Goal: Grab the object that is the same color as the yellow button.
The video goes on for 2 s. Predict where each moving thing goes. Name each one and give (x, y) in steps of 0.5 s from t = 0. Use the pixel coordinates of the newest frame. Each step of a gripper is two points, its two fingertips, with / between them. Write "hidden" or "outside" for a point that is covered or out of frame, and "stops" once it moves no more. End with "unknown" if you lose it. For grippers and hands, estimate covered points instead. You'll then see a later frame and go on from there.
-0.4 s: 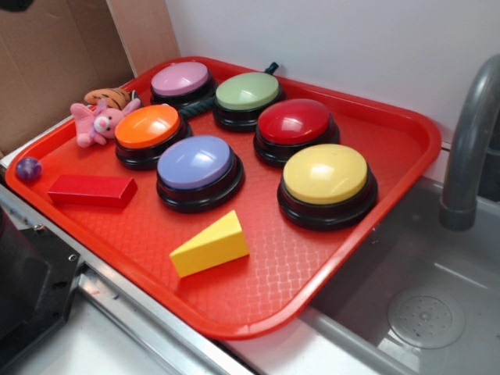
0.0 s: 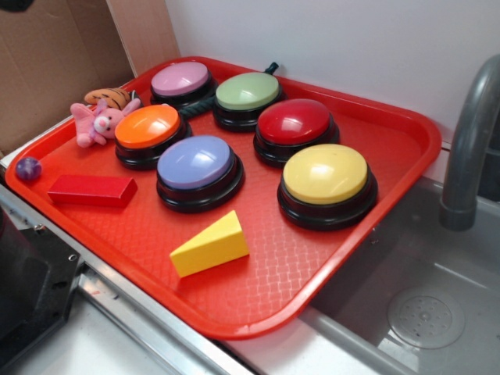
robot's right gripper: outside/(25, 8) (59, 70)/(107, 83) (152, 164)/(208, 183) (195, 233)/(251, 255) (214, 252)/(252, 268)

